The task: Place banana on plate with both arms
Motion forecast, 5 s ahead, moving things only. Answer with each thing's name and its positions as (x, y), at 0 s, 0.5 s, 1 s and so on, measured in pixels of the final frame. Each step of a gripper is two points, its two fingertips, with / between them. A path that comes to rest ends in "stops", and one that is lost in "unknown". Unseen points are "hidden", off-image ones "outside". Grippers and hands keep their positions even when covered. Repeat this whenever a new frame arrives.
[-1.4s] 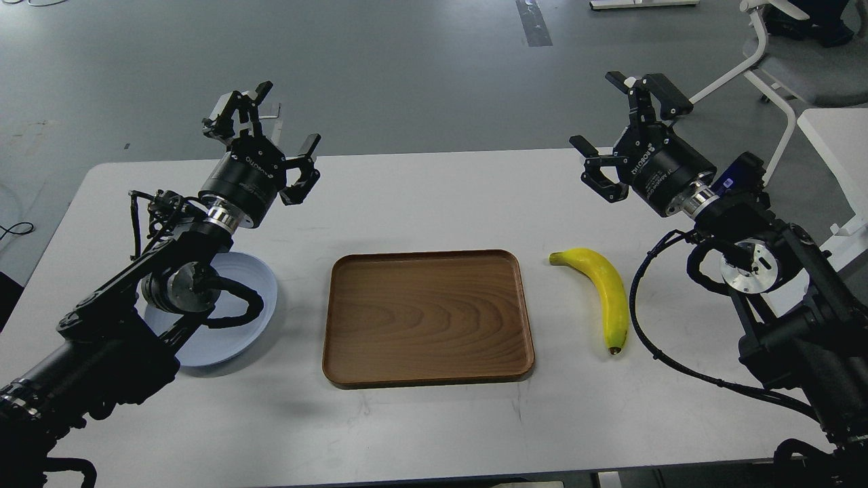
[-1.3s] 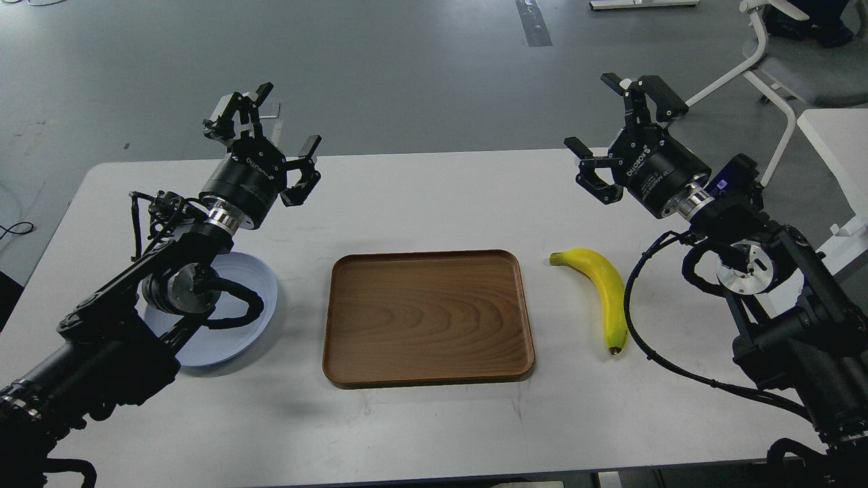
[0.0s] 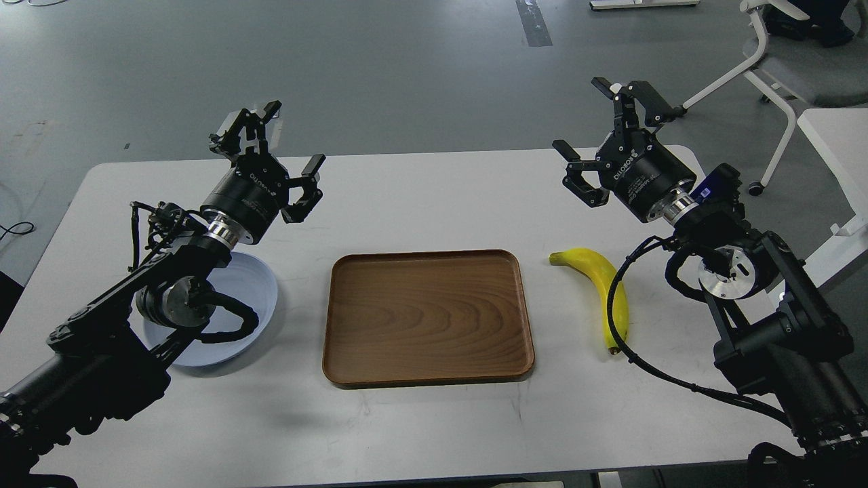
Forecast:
light blue plate: (212, 309) (212, 309) (212, 309) (212, 309) (212, 309) (213, 309) (211, 307) (216, 290) (311, 268) (413, 283) (442, 314)
robot's left gripper: (273, 107)/(315, 154) (275, 105)/(316, 152) (268, 93)/(307, 142) (268, 147)/(234, 154) (198, 267)/(157, 262) (185, 287)/(161, 286) (154, 295)/(154, 295) (154, 290)/(154, 290) (252, 203)/(252, 203) (382, 249)/(382, 249) (402, 272)/(402, 272)
robot's right gripper: (597, 82)/(558, 140) (593, 85)/(555, 143) (598, 81)/(558, 138) (600, 88)/(560, 143) (597, 94)/(558, 150) (595, 102)/(556, 157) (594, 105)/(556, 160) (595, 109)/(557, 163) (603, 101)/(564, 156) (608, 108)/(568, 162) (609, 108)/(569, 162)

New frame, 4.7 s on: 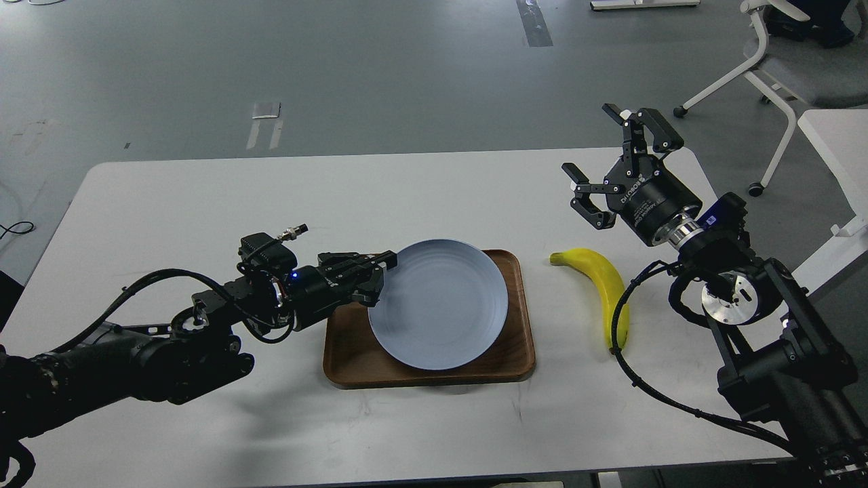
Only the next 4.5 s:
yellow banana: (601, 290) (601, 290) (601, 290) (601, 290) (601, 290) (591, 282) (536, 272) (459, 292) (450, 298) (450, 298)
robot's left gripper: (396, 261)/(396, 261) (407, 277)/(391, 268) (408, 230)/(373, 228) (301, 50)/(300, 98) (257, 66)/(272, 123) (257, 83)/(271, 139) (258, 93)/(271, 148) (250, 92)/(263, 147) (247, 86)/(261, 142) (263, 68)/(289, 127)
robot's right gripper: (608, 108)/(568, 162) (607, 109)/(567, 163) (614, 108)/(574, 162) (607, 171)/(625, 210) (600, 269)/(643, 271) (601, 295)/(603, 294) (519, 252)/(519, 252) (461, 301)/(479, 287) (426, 279)/(469, 258) (559, 43)/(541, 112)

